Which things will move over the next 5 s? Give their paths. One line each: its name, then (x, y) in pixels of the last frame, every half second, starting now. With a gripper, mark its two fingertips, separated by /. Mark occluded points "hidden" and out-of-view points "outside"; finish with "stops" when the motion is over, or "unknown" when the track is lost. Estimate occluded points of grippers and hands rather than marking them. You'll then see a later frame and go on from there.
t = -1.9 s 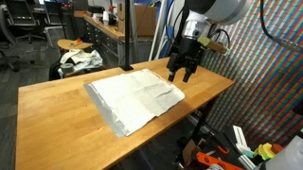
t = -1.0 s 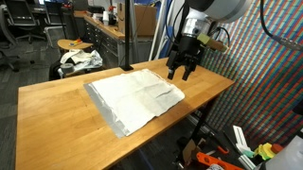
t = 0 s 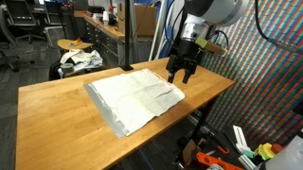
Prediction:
gripper: (184, 83)/(171, 83) (181, 85)/(168, 85) (184, 88)/(174, 89) (186, 91)/(178, 93) (185, 92)/(178, 94) (182, 93)/(176, 94) (180, 95)/(177, 96) (178, 96)/(177, 96) (175, 96)/(175, 96) (171, 93)/(170, 93) (171, 85)/(170, 85)

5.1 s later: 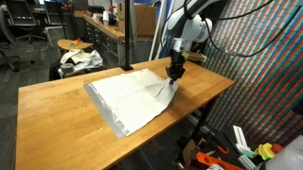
white cloth: (135, 97) (136, 97) (136, 97) (134, 98) (133, 99) (131, 100) stops
gripper: (173, 85)/(172, 85) (175, 84)/(174, 84) (172, 85)/(171, 86) (166, 89)/(165, 89) (161, 89)/(160, 90) (156, 91)/(154, 92) (148, 98)/(146, 98) (140, 101)/(138, 102) (140, 107)/(134, 110) (140, 114)/(123, 121) (138, 105)/(122, 109)

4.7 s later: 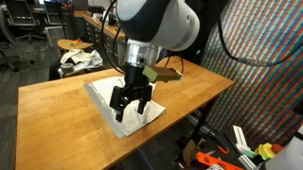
gripper: (140, 113)/(121, 121) (138, 90)/(122, 88) (138, 75)/(125, 70) (142, 76)/(130, 72) (159, 76)/(148, 75) (158, 80)/(148, 79) (156, 80)/(145, 79) (154, 81)/(144, 80) (151, 82)/(147, 82) (150, 82)/(148, 82) (148, 80)/(146, 80)

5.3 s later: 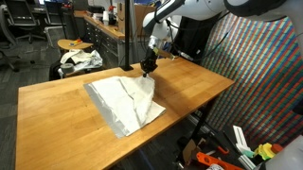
gripper: (146, 78)/(145, 78) (143, 75)/(142, 75) (139, 74)/(137, 74) (132, 74)/(130, 74) (121, 72)/(119, 71) (131, 76)/(121, 75) (142, 81)/(127, 82) (141, 85)/(131, 86) (138, 85)/(136, 86) (138, 83)/(136, 83) (141, 80)/(138, 80)

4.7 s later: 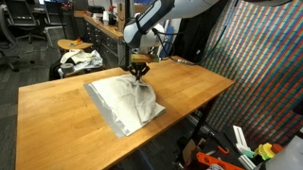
gripper: (139, 81)/(137, 81) (144, 78)/(137, 79) (147, 78)/(134, 80) (147, 83)/(134, 86) (147, 82)/(135, 86) (149, 80)/(137, 83) (154, 78)/(142, 81) (156, 77)/(143, 80) (157, 78)/(144, 81) (158, 81)/(146, 84) (158, 79)/(145, 81)

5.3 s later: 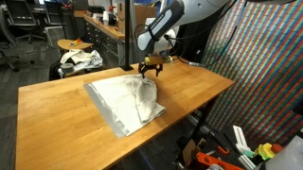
gripper: (156, 76)/(144, 78) (157, 75)/(144, 75) (157, 74)/(145, 74) (155, 80)/(146, 82) (151, 80)/(148, 81) (150, 79)/(149, 79) (148, 75)/(147, 75) (139, 80)/(138, 80) (124, 83)/(124, 83) (110, 82)/(109, 82) (97, 78)/(97, 78)

